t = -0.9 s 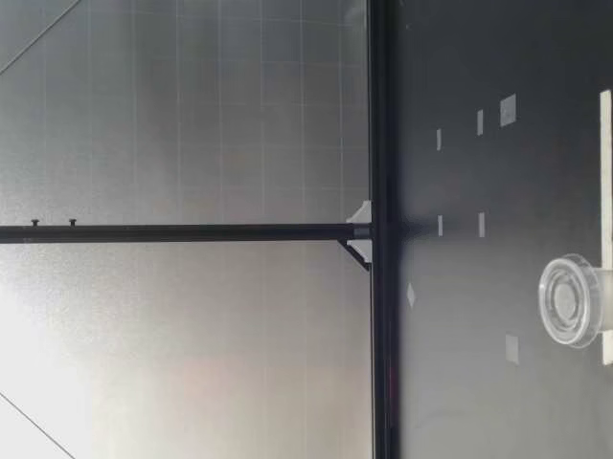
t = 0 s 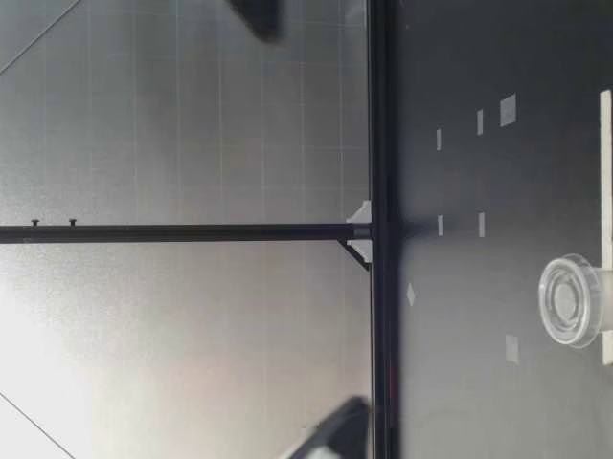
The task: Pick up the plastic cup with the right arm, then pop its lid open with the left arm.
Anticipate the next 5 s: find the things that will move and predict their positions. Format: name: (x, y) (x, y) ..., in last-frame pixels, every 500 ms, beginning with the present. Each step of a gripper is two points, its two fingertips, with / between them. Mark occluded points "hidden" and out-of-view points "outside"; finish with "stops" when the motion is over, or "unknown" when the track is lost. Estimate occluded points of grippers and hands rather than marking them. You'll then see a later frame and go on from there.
translucent plastic cup: (583, 300) (583, 300) (583, 300) (583, 300) (584, 302) (587, 308) (588, 311) (588, 312) (588, 310) (467, 279) (354, 267)
clear plastic lid: (568, 300) (568, 300) (568, 300) (568, 300) (569, 302) (577, 322) (583, 333) (584, 331) (585, 329) (454, 299) (333, 281)
right gripper: (272, 40)/(264, 36) (489, 144)/(467, 141) (601, 235)/(567, 228) (611, 275)/(580, 258) (611, 296)/(587, 275) (611, 306)/(595, 288) (611, 314)/(597, 296) (611, 318)/(590, 297) (611, 317)/(597, 299) (514, 289)/(495, 279) (387, 281)/(383, 275)
left gripper: (364, 404)/(355, 398) (464, 370)/(451, 362) (529, 338)/(514, 330) (543, 339)/(529, 331) (558, 338)/(544, 329) (576, 344)/(561, 336) (589, 347)/(574, 340) (593, 347)/(579, 339) (554, 352)/(540, 343) (371, 414)/(362, 408) (330, 377)/(279, 376)

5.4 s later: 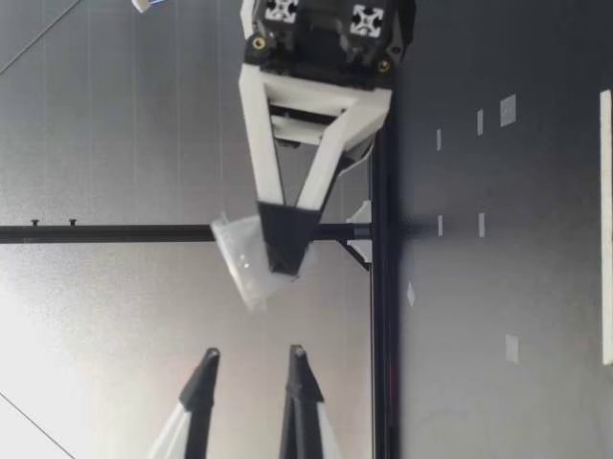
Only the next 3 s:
translucent plastic cup: (262, 257) (277, 302) (321, 315) (311, 276) (225, 210) (246, 211) (249, 212)
clear plastic lid: (237, 266) (252, 310) (270, 328) hidden hidden hidden hidden
right gripper: (284, 274)/(294, 272) (303, 320)/(308, 311) (357, 336)/(356, 325) (351, 297)/(350, 293) (251, 237)/(263, 243) (274, 237)/(284, 243) (279, 238)/(288, 243)
left gripper: (297, 347)/(213, 350) (285, 341)/(195, 344) (279, 341)/(188, 343) (283, 345)/(221, 345) (318, 361)/(310, 349) (320, 371)/(308, 350) (318, 371)/(306, 350)

